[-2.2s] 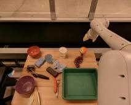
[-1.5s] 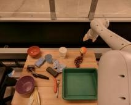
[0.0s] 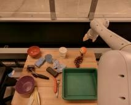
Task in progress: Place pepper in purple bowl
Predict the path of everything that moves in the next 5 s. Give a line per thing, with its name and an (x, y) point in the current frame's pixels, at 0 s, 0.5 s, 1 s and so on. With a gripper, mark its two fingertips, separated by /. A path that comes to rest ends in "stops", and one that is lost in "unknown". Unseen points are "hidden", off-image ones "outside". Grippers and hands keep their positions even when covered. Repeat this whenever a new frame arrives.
robot's right gripper: (85, 40)/(95, 41) (77, 42)/(86, 41) (71, 49)/(80, 46) (70, 55)/(78, 51) (67, 56)/(75, 51) (57, 66)/(65, 59) (55, 68)/(63, 61) (52, 72)/(60, 65) (49, 79)/(56, 71) (48, 84)/(57, 76) (51, 84)/(60, 77)

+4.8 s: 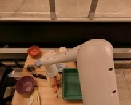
long red-orange pepper: (55, 85) (55, 85) (55, 85) (55, 85) (55, 86) (56, 87) (55, 87) (56, 86) (56, 79) (48, 71) (43, 68)
robot's right gripper: (51, 84)/(60, 77) (51, 84)/(60, 78) (50, 85)/(58, 79) (49, 85)/(58, 78) (49, 86)/(58, 79) (49, 88)/(57, 81) (51, 86)/(55, 83) (54, 83)/(54, 82) (56, 75)/(57, 74) (48, 67)/(49, 66) (39, 63)/(39, 63)

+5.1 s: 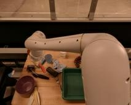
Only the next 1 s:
long red-orange pepper: (42, 67) (39, 69) (30, 79)
robot's right gripper: (39, 63)/(40, 63) (37, 65)/(38, 64) (26, 75)/(27, 74)

